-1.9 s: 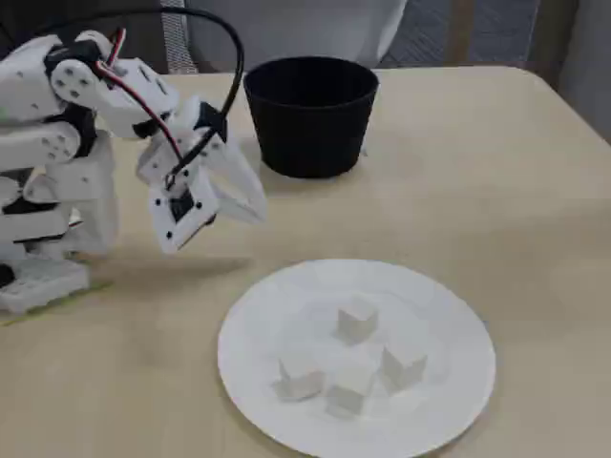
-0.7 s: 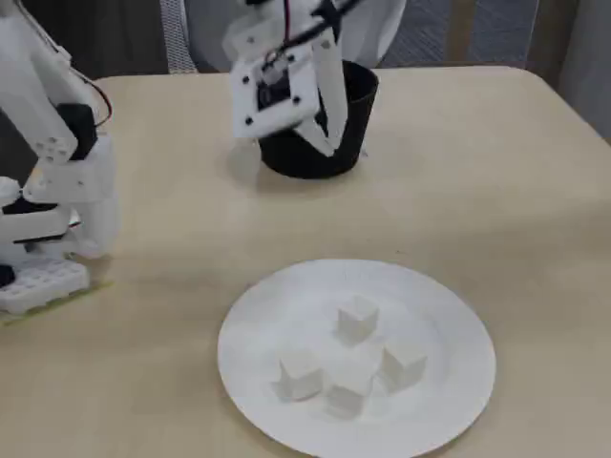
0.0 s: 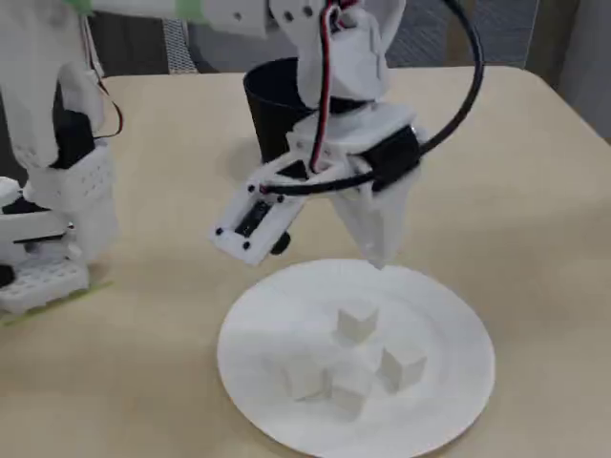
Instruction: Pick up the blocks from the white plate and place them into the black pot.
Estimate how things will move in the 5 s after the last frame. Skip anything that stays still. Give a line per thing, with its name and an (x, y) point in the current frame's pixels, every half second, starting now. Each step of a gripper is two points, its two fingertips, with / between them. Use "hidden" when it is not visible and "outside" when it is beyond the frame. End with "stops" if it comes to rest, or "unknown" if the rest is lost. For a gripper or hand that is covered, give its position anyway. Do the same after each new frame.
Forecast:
white cube: (404, 364) (404, 364) (404, 364) (404, 364) (408, 361) (535, 132) (393, 34) hidden hidden hidden hidden
gripper: (383, 265)/(383, 265) (383, 304)/(405, 318) (387, 328)/(428, 355) (395, 351)/(434, 378) (389, 362)/(406, 376) (565, 202)/(593, 194) (381, 25)/(398, 11) (292, 41)/(300, 27) (314, 51)/(333, 18) (341, 76)/(341, 76) (309, 209)/(309, 209)

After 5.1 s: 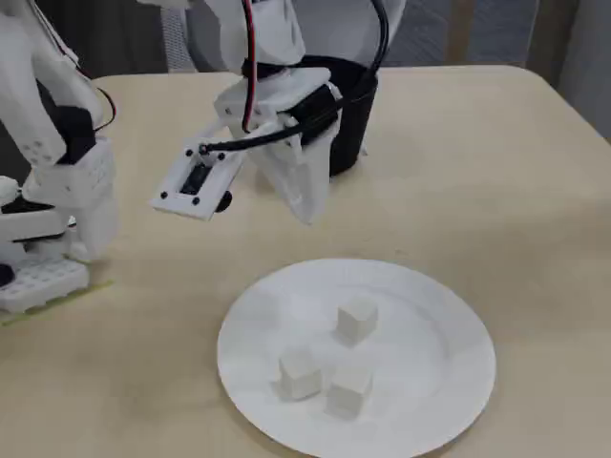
white cube: (357, 320) (357, 320) (357, 320) (368, 315) (396, 304) (423, 127) (356, 2) (329, 57) (312, 78) hidden hidden
gripper: (311, 222)/(311, 222) (337, 265)/(355, 273) (339, 290)/(385, 310) (355, 314)/(402, 335) (342, 320)/(361, 330) (480, 142)/(502, 128) (355, 12)/outside (323, 64)/(330, 53) (304, 86)/(313, 77) (293, 92)/(317, 70) (403, 18)/(403, 18)

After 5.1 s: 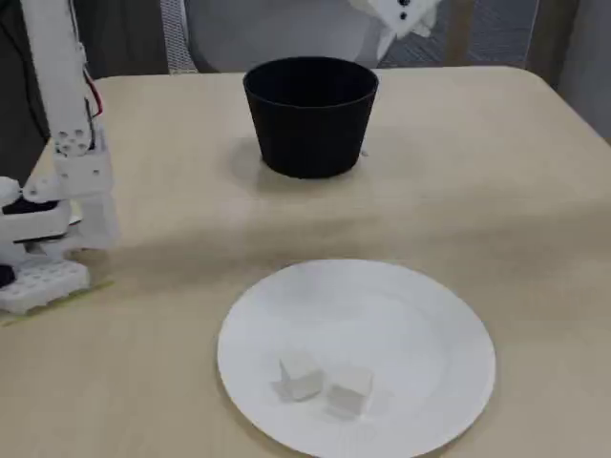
white cube: (301, 374) (301, 374) (301, 374) (301, 374) (301, 374) hidden hidden hidden hidden (378, 270) (372, 1)
gripper: (433, 29)/(434, 29) (335, 216)/(335, 216) (244, 285)/(244, 285) (215, 315)/(224, 316) (218, 344)/(299, 346) (221, 353)/(311, 355) (237, 364)/(299, 363) (255, 375)/(327, 371) (268, 382)/(293, 381) (360, 299)/(386, 293) (382, 3)/outside

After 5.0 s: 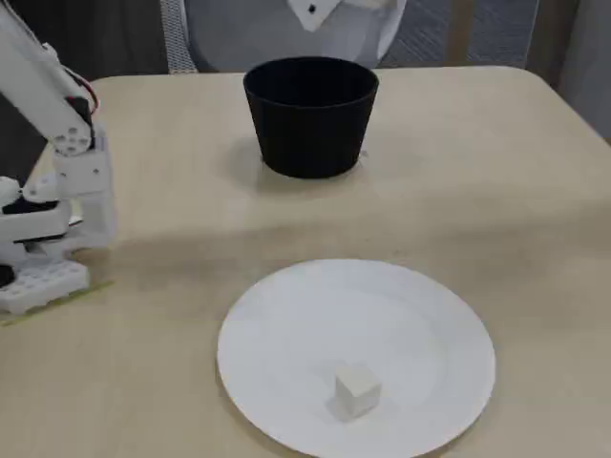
white cube: (357, 389) (357, 389) (357, 389) (357, 389) (357, 389) (357, 389) (357, 389) (357, 389) (375, 367) (420, 311) hidden
gripper: (382, 3)/outside (313, 27)/(323, 11) (309, 63)/(332, 28) (320, 76)/(321, 75) (359, 212)/(359, 212) (320, 321)/(320, 321) (338, 340)/(385, 376) (318, 349)/(371, 397) (327, 372)/(366, 407) (354, 379)/(374, 392) (453, 82)/(473, 63)

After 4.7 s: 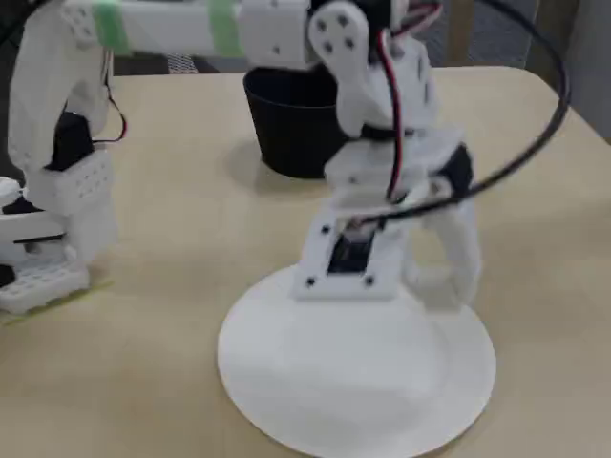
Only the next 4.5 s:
gripper: (430, 303)/(456, 303) (414, 14)/outside (336, 14)/outside (301, 71)/(323, 28) (307, 54)/(312, 43) (348, 90)/(348, 90) (299, 164)/(299, 164) (280, 194)/(280, 194) stops

